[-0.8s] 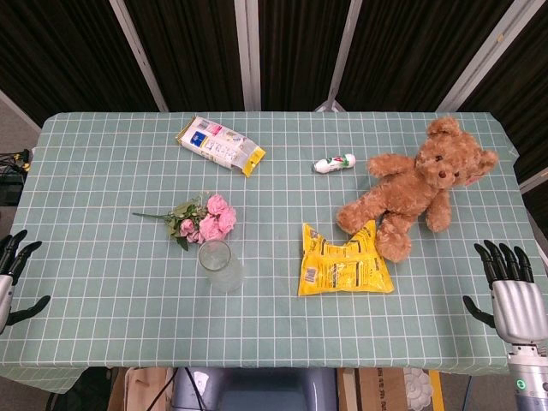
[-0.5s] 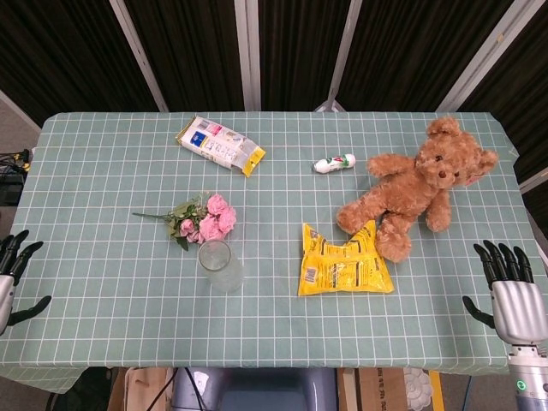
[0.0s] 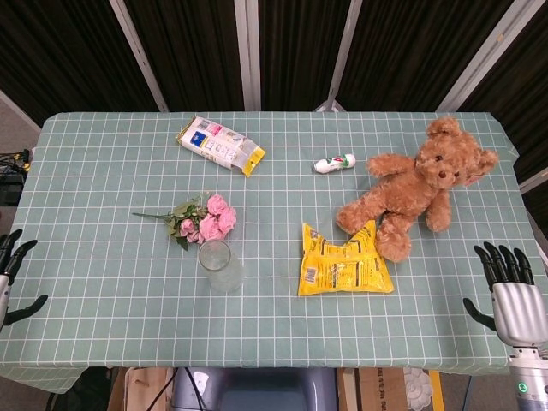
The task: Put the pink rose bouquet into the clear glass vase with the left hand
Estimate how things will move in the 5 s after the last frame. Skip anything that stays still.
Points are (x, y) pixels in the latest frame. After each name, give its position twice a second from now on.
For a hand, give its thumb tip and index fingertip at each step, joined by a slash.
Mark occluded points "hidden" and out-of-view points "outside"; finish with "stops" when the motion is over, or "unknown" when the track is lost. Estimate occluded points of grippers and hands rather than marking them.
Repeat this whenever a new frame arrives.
pink rose bouquet: (197, 220) (197, 220) (197, 220) (197, 220) (197, 220) (199, 222) (199, 223) (190, 216) (168, 185) (158, 179) (168, 185)
left robot hand: (46, 296)/(36, 241) (58, 296)/(50, 235) (114, 274)/(118, 218) (164, 255)/(178, 203) (189, 247)/(204, 196) (205, 241)/(218, 201) (208, 230)/(219, 205) (198, 218)/(207, 193) (166, 201)/(168, 168) (155, 206)/(155, 171) (165, 214)/(164, 178)

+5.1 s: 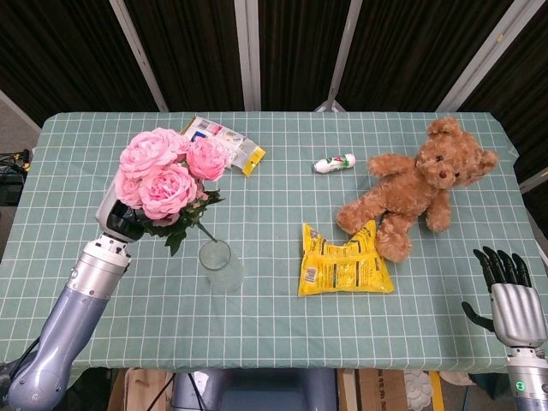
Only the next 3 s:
pink rose bouquet: (170, 187) (188, 202) (211, 223) (223, 237) (230, 244) (215, 229) (217, 231)
left robot hand: (168, 215)/(166, 180) (185, 229)/(184, 193) (206, 244)/(205, 208) (216, 257)/(215, 217) (214, 265)/(233, 193) (173, 241)/(171, 174) (99, 281)/(99, 222)

